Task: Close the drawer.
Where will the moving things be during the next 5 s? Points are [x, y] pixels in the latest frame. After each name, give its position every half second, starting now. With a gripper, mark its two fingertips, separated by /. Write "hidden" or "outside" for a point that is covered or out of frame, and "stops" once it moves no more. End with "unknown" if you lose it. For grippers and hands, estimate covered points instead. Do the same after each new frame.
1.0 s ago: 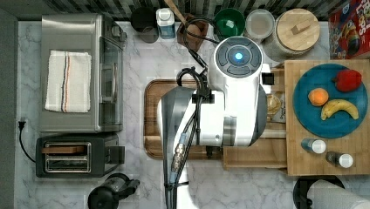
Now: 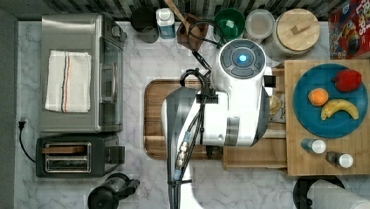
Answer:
wooden drawer with black handle: [259, 118] [259, 118] [259, 118] [259, 118] [259, 118] [260, 118] [265, 118] [278, 118] [299, 117] [317, 117] [320, 117]
bag of potato chips: [264, 106] [264, 106] [264, 106] [264, 106] [264, 106] [265, 106] [270, 106] [283, 106] hidden hidden hidden
pale wooden stick: [276, 133] [276, 133] [276, 133] [276, 133] [276, 133] [277, 133] [282, 133] [295, 133] hidden hidden hidden
gripper: [228, 103]/[217, 92] [217, 112]/[196, 93] [190, 113]/[176, 104] [179, 116]/[174, 114] [190, 116]/[186, 115] [203, 121]/[198, 120] [209, 117]/[205, 118] [223, 117]/[219, 117] [247, 118]/[242, 117] [270, 116]/[265, 117] [270, 115]/[266, 116]

